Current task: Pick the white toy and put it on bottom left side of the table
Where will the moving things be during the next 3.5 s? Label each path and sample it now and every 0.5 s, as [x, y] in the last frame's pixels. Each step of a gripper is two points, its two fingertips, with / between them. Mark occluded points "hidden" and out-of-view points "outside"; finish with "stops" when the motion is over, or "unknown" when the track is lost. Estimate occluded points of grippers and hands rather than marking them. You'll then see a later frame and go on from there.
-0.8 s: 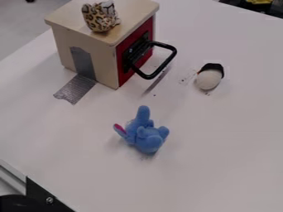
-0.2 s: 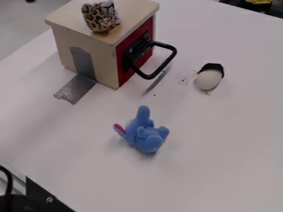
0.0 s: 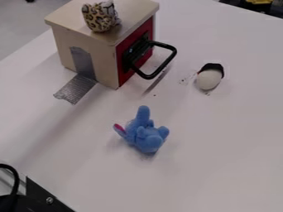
white and black plush toy: [210, 77] [210, 77] [208, 77] hidden hidden hidden [21, 27] [21, 68]
black robot gripper: outside [188, 33]/[215, 46] [191, 73]/[218, 85] outside outside outside [12, 28]/[34, 41] [12, 68]/[33, 80]

